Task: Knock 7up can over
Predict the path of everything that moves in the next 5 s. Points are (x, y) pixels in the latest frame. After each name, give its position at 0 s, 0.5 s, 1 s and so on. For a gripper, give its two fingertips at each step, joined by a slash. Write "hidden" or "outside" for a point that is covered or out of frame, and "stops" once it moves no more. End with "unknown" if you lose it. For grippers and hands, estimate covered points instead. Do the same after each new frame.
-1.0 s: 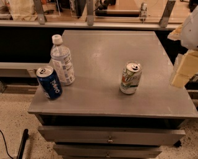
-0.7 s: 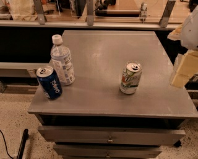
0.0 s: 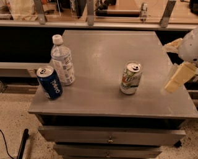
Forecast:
7up can: (131, 78) (131, 78) (131, 78) (131, 78) (131, 78) (131, 78) (131, 78) (130, 78) (129, 78) (127, 80) (127, 82)
white gripper with yellow fingers: (163, 48)/(163, 93) (160, 52)/(155, 93) (155, 53)/(148, 92) (146, 48)/(137, 87) (142, 49)/(136, 89) (137, 52)/(133, 95) (133, 57)/(128, 100) (129, 62)/(124, 104) (126, 66)/(120, 107) (121, 74)/(116, 99) (120, 77)/(116, 93)

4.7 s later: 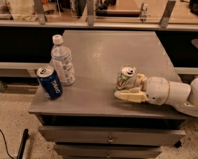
7up can: (126, 82) (127, 82) (129, 74) (127, 58) (120, 52) (109, 53) (101, 62) (105, 66) (107, 67) (107, 67) (106, 68)
white gripper with yellow fingers: (120, 78)/(115, 94) (121, 77)/(116, 92) (123, 70)/(119, 85) (122, 56)/(120, 70) (116, 51)/(117, 64) (108, 53)/(110, 66) (102, 59)/(105, 73) (108, 63)/(110, 77) (111, 63)/(113, 77) (109, 57)/(115, 79) (106, 51)/(117, 80)

